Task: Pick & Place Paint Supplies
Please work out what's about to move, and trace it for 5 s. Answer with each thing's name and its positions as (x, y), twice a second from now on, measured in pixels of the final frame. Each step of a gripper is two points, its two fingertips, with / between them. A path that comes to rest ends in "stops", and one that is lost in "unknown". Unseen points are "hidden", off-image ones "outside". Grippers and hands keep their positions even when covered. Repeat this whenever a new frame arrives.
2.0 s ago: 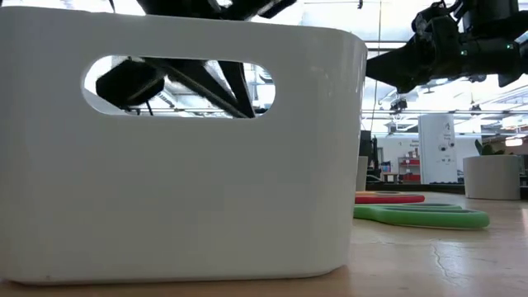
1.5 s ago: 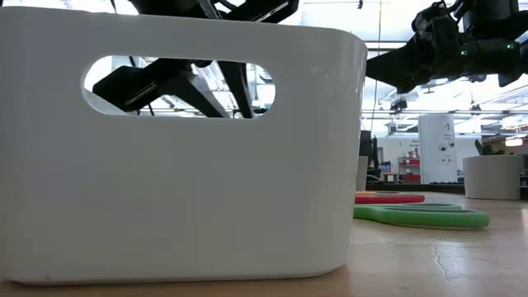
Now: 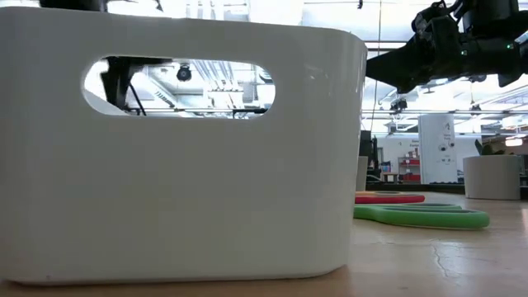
robot's left gripper: (88, 109)/(122, 108) (78, 172)/(111, 171) (89, 180)/(119, 180) (93, 187)/(123, 187) (98, 189)/(119, 189) (108, 189)/(115, 189) (112, 189)/(113, 189) (115, 183)/(115, 183) stops

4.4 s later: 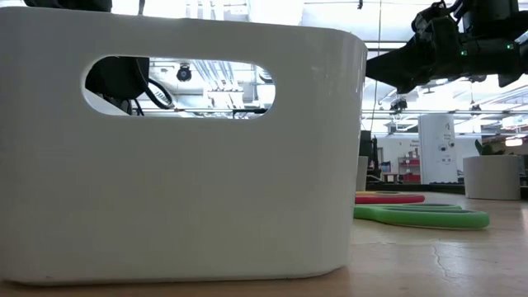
robot's left gripper: (115, 182)/(115, 182) (114, 183)/(116, 183) (111, 184)/(125, 183) (123, 174)/(136, 173) (123, 184)/(136, 183) (124, 187)/(136, 187) (130, 187)/(133, 187) (130, 186)/(133, 186) (123, 187)/(127, 186) (112, 184)/(116, 184) (113, 183)/(117, 183)

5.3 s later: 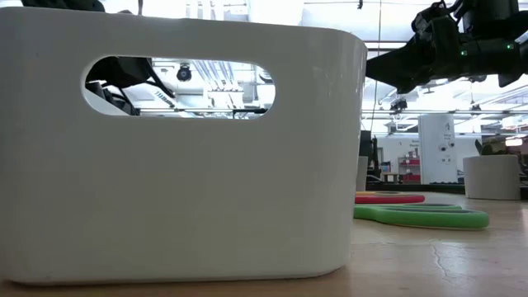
robot's left gripper: (118, 180)/(121, 180) (125, 167)/(128, 167) (141, 140)/(144, 139) (176, 92)/(180, 91) (201, 75)/(204, 73) (228, 80)/(232, 77) (244, 120)/(249, 117) (239, 132)/(255, 122) (236, 120)/(269, 95) (187, 81)/(214, 64) (136, 119)/(162, 113)

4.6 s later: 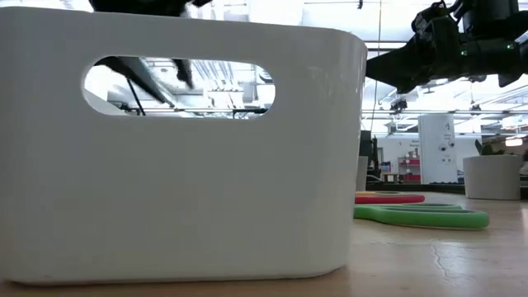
robot's left gripper: (170, 84)/(198, 70) (126, 132)/(153, 126) (115, 170)/(140, 165) (124, 178)/(147, 176) (126, 186)/(149, 183) (119, 187)/(142, 185) (113, 189)/(137, 189) (116, 189)/(130, 189) (120, 189)/(134, 189) (127, 189)/(136, 188) (131, 189)/(132, 189)

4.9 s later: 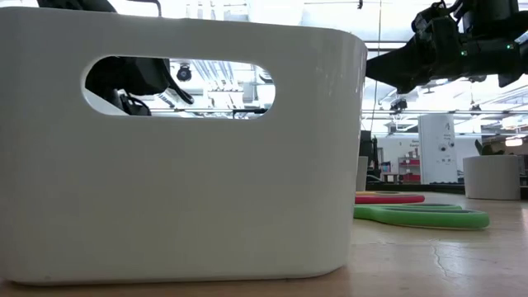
robot's left gripper: (131, 189)/(132, 189) (131, 188)/(131, 188) (132, 186)/(132, 186) (132, 182)/(132, 182) (138, 177)/(138, 177) (138, 178)/(147, 176) (140, 179)/(161, 174) (131, 170)/(152, 168) (127, 177)/(148, 175) (127, 188)/(148, 187) (127, 181)/(148, 181)

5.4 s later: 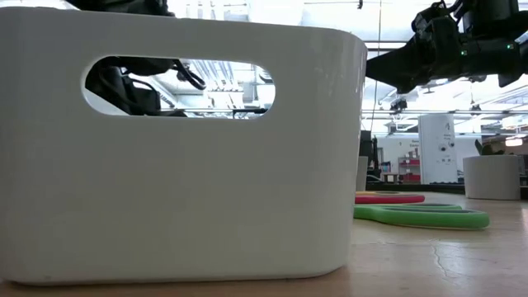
robot's left gripper: (126, 172)/(147, 173) (118, 185)/(140, 185) (120, 188)/(135, 188) (128, 189)/(129, 189) (129, 189)/(129, 189) (128, 189)/(130, 189) (126, 189)/(138, 189) (137, 188)/(148, 187) (142, 193)/(153, 192) (143, 193)/(147, 193) (145, 192)/(147, 192)

